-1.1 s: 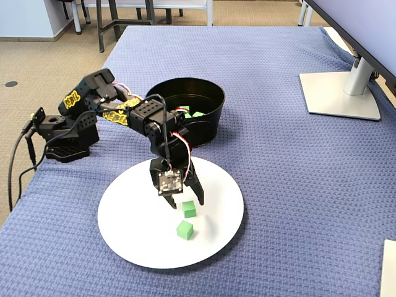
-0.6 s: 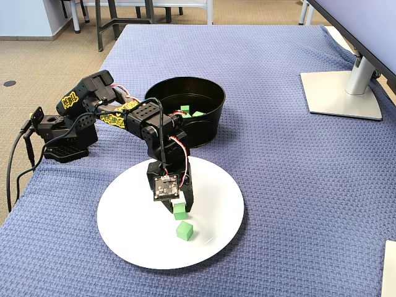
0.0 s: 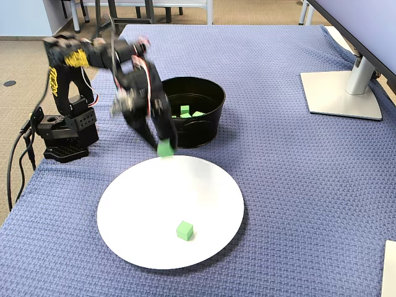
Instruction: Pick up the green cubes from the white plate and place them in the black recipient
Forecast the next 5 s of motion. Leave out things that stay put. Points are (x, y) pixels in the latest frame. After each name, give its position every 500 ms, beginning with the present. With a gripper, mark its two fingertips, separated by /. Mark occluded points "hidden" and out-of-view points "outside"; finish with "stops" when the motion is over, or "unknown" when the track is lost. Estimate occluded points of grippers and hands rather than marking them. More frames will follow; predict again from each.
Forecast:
green cube: (165, 148) (185, 90) (196, 108) (198, 111) stops
green cube: (184, 230) (184, 230) (184, 230) (184, 230) (184, 230) (184, 230) (184, 230) (184, 230) (184, 231) (183, 232) (180, 206)
gripper: (163, 157)/(166, 156) (184, 95)/(186, 93) (182, 101)/(196, 90) (167, 194)/(167, 194) (170, 225)/(191, 211) (175, 233)/(195, 221) (177, 242)/(195, 230) (180, 239)/(196, 228) (180, 243)/(194, 232) (182, 242)/(185, 240) (179, 221)/(181, 219)

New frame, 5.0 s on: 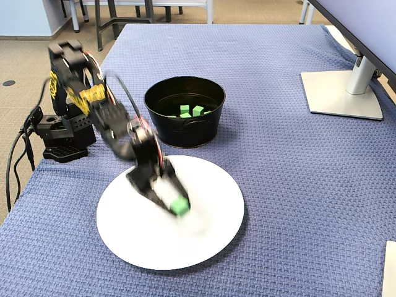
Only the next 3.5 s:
green cube: (180, 206) (170, 122) (163, 80) (167, 91) (170, 97) hidden hidden hidden
gripper: (179, 221)/(181, 219) (174, 119)/(176, 117) (164, 89)/(165, 88) (168, 96)/(170, 95) (171, 100)/(184, 90) (134, 100)/(134, 99) (124, 119)/(124, 119) (125, 130)/(125, 130)

